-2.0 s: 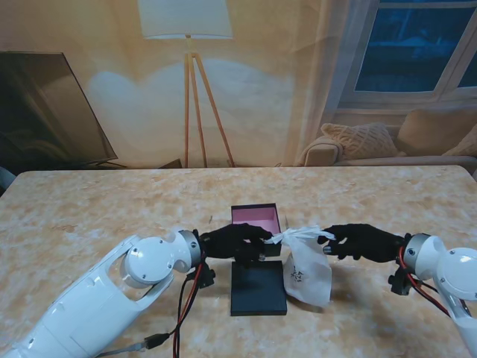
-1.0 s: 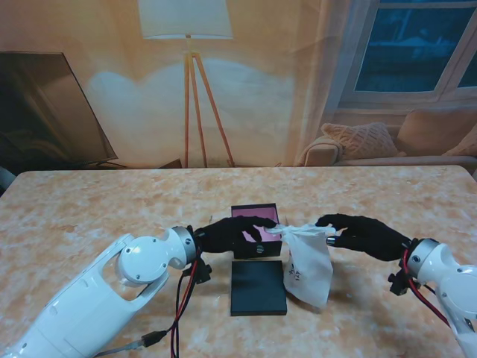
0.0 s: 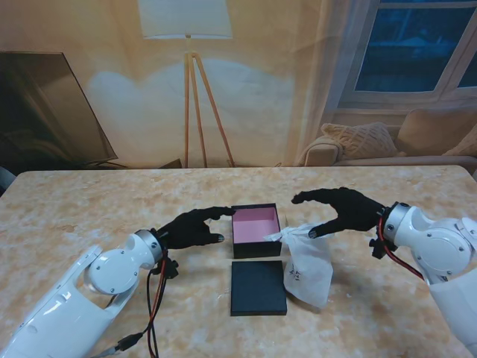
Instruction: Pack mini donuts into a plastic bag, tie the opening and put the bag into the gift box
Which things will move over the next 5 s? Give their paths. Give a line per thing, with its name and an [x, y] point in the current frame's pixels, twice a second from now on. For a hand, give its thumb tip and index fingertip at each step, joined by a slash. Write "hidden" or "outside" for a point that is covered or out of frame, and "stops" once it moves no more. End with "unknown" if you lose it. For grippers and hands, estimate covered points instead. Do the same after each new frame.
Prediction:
white plastic bag: [307, 264] [307, 264] [306, 263] [306, 265] [301, 260] [292, 239] [281, 226] [267, 218] [256, 213] [254, 214] [252, 212]
left hand: [223, 239]/[234, 212] [207, 240]/[216, 213] [203, 240]/[212, 213] [202, 241]/[211, 214] [201, 241]/[210, 215] [200, 241]/[209, 215] [199, 240]/[208, 214] [198, 238]/[206, 212] [197, 236]/[205, 210] stops
right hand: [310, 234]/[293, 201] [309, 250]/[280, 222] [312, 248]/[279, 225] [306, 246]/[284, 230] [300, 233]/[287, 228] [297, 210]/[284, 209] [286, 198]/[274, 197] [270, 192]/[259, 190] [259, 189]/[247, 186] [253, 204]/[241, 186] [258, 189]/[244, 169]

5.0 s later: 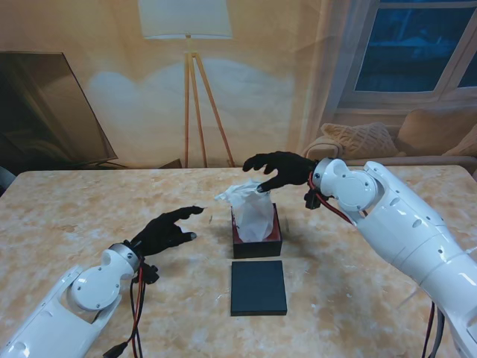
white plastic bag: [252, 212] [254, 215] [256, 218] [256, 222] [256, 225] [255, 227] [255, 227] [255, 226] [255, 228] [256, 231] [257, 233]
right hand: [258, 189]/[244, 169] [256, 197]/[244, 183] [255, 205]/[243, 194] [255, 211]/[243, 202] [254, 218]/[242, 210] [250, 224]/[237, 215] [252, 228]/[236, 217] [255, 224]/[236, 207] [254, 227]/[240, 212] [253, 231]/[246, 223] [255, 238]/[248, 232]

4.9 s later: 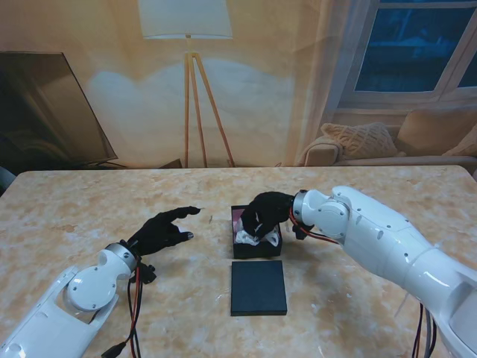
left hand: [192, 236]/[199, 210] [192, 234]/[199, 210] [192, 234]/[199, 211] [193, 234]/[200, 213] [193, 234]/[200, 213] [192, 235]/[200, 214] [194, 237]/[201, 217] [197, 242]/[202, 224] [199, 258]/[203, 247] [200, 269]/[210, 266] [209, 274]/[220, 273]
right hand: [256, 238]/[248, 232] [255, 238]/[248, 231] [253, 234]/[245, 228] [257, 228]/[245, 222] [257, 225]/[247, 217] [257, 222]/[248, 212] [262, 225]/[256, 215] [275, 234]/[274, 227] [291, 258]/[287, 253] [296, 274]/[290, 274] [296, 276]/[290, 277]

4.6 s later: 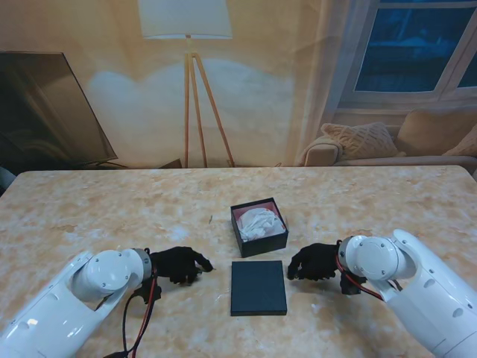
black square box lid: [259, 288] [260, 288] [261, 288] [264, 287] [265, 287] [267, 287] [267, 287] [268, 288] [270, 287] [273, 286] [276, 285]
left hand: [200, 271]/[212, 269] [211, 275]/[222, 273] [222, 280]/[232, 278] [226, 283]/[235, 280] [228, 283]/[236, 282] [230, 283]/[238, 281] [231, 284]/[238, 282] [233, 286]/[240, 285] [236, 286]/[241, 286] [238, 286]/[244, 288] [241, 285]/[246, 287]
right hand: [297, 277]/[290, 277] [296, 275]/[290, 276] [296, 274]/[290, 275] [295, 271]/[289, 271] [294, 271]/[288, 271] [297, 270]/[290, 271] [297, 272]/[292, 273] [296, 272]/[293, 275] [295, 269]/[294, 272] [295, 266]/[296, 270] [296, 263]/[299, 267]

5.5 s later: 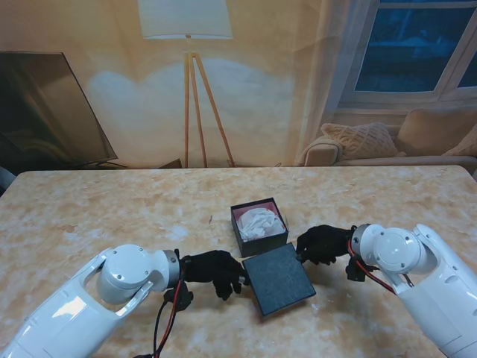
black square box lid: [279, 279] [278, 264] [273, 249] [269, 237] [265, 224] [262, 221] [260, 220] [259, 219] stops
left hand: [243, 280]/[248, 281] [243, 263]/[247, 266] [240, 248]/[244, 251] [238, 235]/[242, 238] [237, 222]/[239, 226] [235, 215]/[237, 220] [235, 210]/[236, 216] [237, 205]/[236, 211] [238, 200]/[236, 207] stops
right hand: [298, 257]/[301, 260] [297, 242]/[300, 246] [294, 228]/[297, 232] [290, 216]/[293, 221] [285, 204]/[288, 209] [282, 202]/[285, 207] [282, 204]/[285, 209] [282, 208]/[287, 213] [282, 210]/[287, 215] stops

